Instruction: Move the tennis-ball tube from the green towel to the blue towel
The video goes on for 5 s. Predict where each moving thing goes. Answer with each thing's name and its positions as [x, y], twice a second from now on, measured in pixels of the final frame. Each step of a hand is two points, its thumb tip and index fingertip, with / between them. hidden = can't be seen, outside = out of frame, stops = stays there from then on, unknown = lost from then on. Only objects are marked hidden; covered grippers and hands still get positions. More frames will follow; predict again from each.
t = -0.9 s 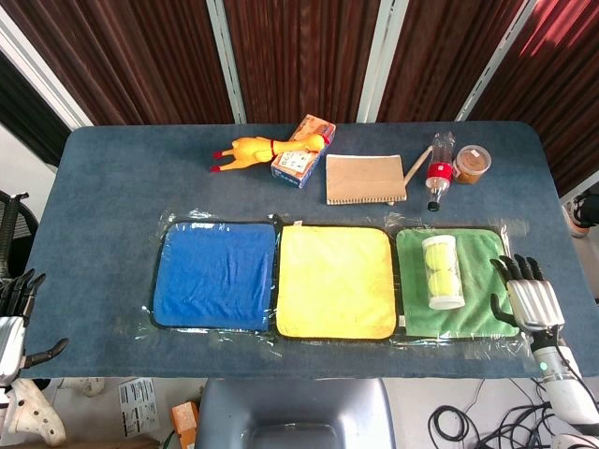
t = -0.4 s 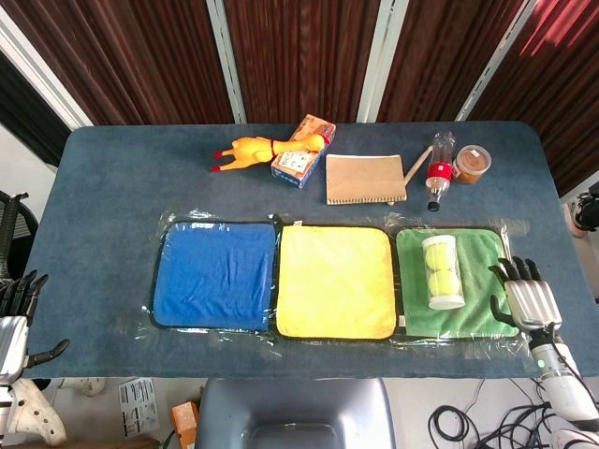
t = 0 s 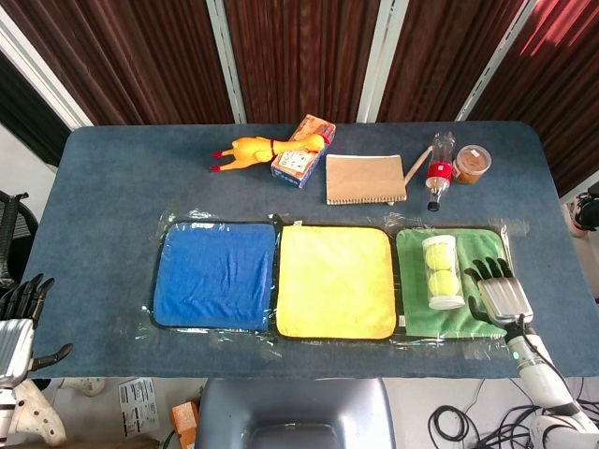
clear tennis-ball tube: [443, 271] [427, 271] [403, 270] [377, 268] [347, 267] [322, 264] [299, 262] [273, 261] [249, 260] [243, 259] [241, 259]
left robot hand: [71, 345]/[52, 279] [69, 346]/[51, 280] [68, 346]/[47, 280] [66, 345]/[43, 280] [64, 345]/[40, 280] [61, 344]/[36, 278] stops
right robot hand: [471, 297]/[464, 270] [451, 300]/[444, 274] [428, 294]/[419, 267] [403, 291]/[392, 262] [377, 291]/[363, 261] [354, 284]/[340, 255] [331, 283]/[318, 254] [305, 281]/[293, 253] [286, 281]/[275, 253] [278, 283]/[264, 252] [277, 282]/[262, 250]

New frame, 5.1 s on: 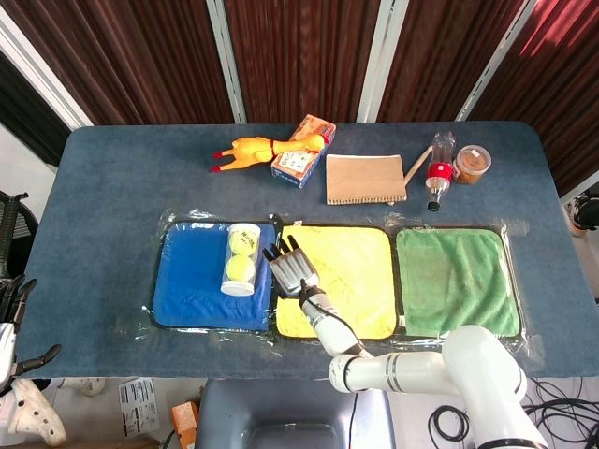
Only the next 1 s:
left robot hand: [60, 346]/[36, 280] [65, 341]/[42, 276] [84, 338]/[71, 272]
right robot hand: [277, 282]/[262, 250] [342, 283]/[328, 240] [497, 326]/[512, 274]

